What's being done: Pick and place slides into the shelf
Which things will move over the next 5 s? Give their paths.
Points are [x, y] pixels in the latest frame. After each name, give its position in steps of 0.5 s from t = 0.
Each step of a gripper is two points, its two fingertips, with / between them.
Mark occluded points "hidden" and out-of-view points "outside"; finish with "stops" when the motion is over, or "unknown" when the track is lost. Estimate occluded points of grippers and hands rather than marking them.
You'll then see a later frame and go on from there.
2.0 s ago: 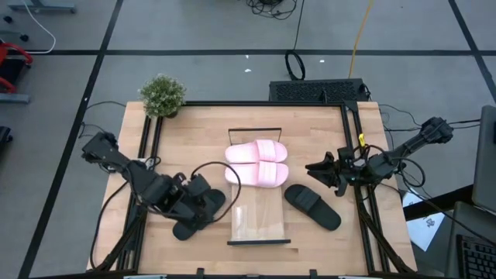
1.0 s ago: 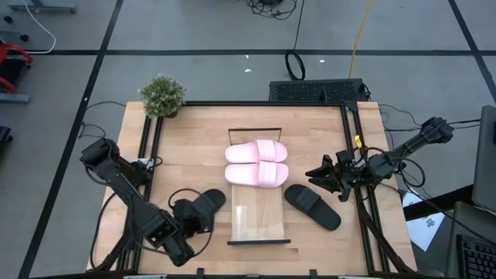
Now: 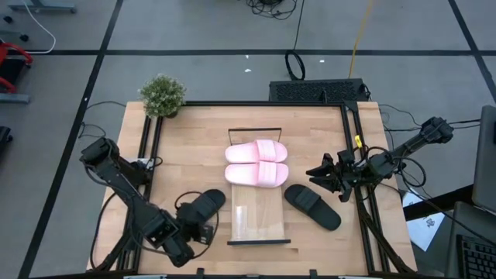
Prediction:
robot's left gripper: [203, 230]/[206, 230] [202, 222]/[205, 221] [199, 215]/[202, 214] [204, 220]/[206, 219] [201, 221]/[203, 220] [200, 216]/[203, 216] [201, 213]/[204, 212] [203, 212]/[205, 211] [203, 210]/[206, 209] [204, 204]/[206, 204] [212, 208]/[214, 207]

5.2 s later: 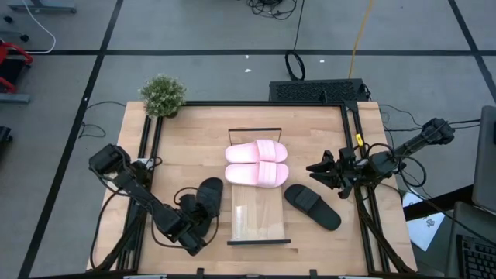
robot's left gripper: [212, 208]/[215, 207] [210, 206]/[212, 205] [196, 201]/[199, 200] [185, 186]/[188, 186] [194, 185]/[196, 186] [199, 188]/[200, 188] [199, 189]/[200, 190] [199, 185]/[200, 186] [201, 185]/[202, 186] [199, 186]/[202, 190] [199, 190]/[202, 194]

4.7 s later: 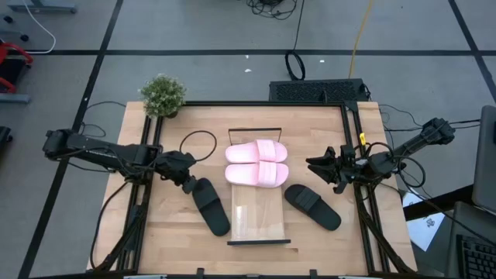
black slide sandal: [211, 207] [212, 208] [213, 210] [214, 211] [215, 213] [214, 213] [209, 208] [207, 200] [210, 187] [226, 186] [244, 189]
robot's left gripper: [198, 185]/[202, 189] [203, 192]/[206, 196] [203, 196]/[206, 201] [203, 198]/[205, 203] [206, 205]/[208, 209] [209, 207]/[209, 209] [206, 208]/[206, 208] [201, 194]/[201, 194] [201, 186]/[201, 186] [214, 188]/[214, 188] [235, 190]/[235, 190]
robot's right gripper: [308, 165]/[307, 160] [309, 165]/[307, 160] [309, 165]/[307, 160] [309, 165]/[307, 160] [308, 165]/[307, 160] [308, 165]/[307, 160] [308, 166]/[307, 161] [308, 166]/[307, 161] [308, 166]/[307, 161] [309, 165]/[308, 160] [307, 185]/[303, 180]

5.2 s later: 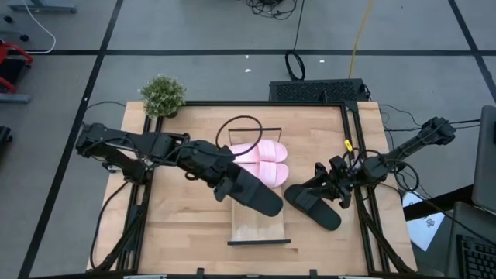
black slide sandal: [252, 190] [252, 198] [253, 206] [249, 211] [250, 215] [256, 220] [257, 226] [256, 228] stops
robot's left gripper: [242, 190]/[242, 190] [253, 192]/[253, 192] [253, 208]/[253, 208] [253, 214]/[253, 214] [256, 216]/[256, 216] [261, 220]/[261, 220] [257, 226]/[257, 226] [254, 230]/[254, 230] [251, 234]/[252, 234] stops
robot's right gripper: [307, 191]/[303, 186] [306, 196]/[303, 190] [301, 185]/[300, 178] stops

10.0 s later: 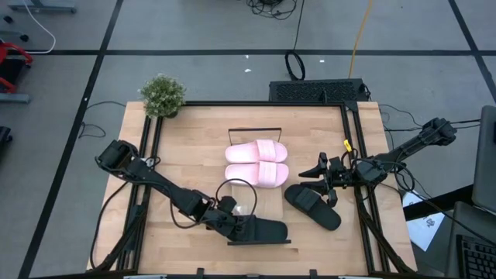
robot's left gripper: [240, 229]/[246, 229] [240, 230]/[250, 231] [239, 238]/[249, 237] [240, 237]/[250, 236] [237, 239]/[247, 238] [224, 233]/[235, 232] [207, 219]/[219, 218] [207, 217]/[218, 217] [208, 210]/[220, 210] [208, 205]/[219, 206] [207, 205]/[218, 206]
robot's right gripper: [301, 182]/[300, 175] [301, 182]/[300, 175] [301, 182]/[300, 175] [301, 182]/[300, 175] [301, 183]/[300, 176] [301, 183]/[300, 176] [315, 206]/[314, 201] [322, 210]/[324, 206] [318, 200]/[321, 200] [315, 199]/[319, 200] [311, 198]/[315, 200]

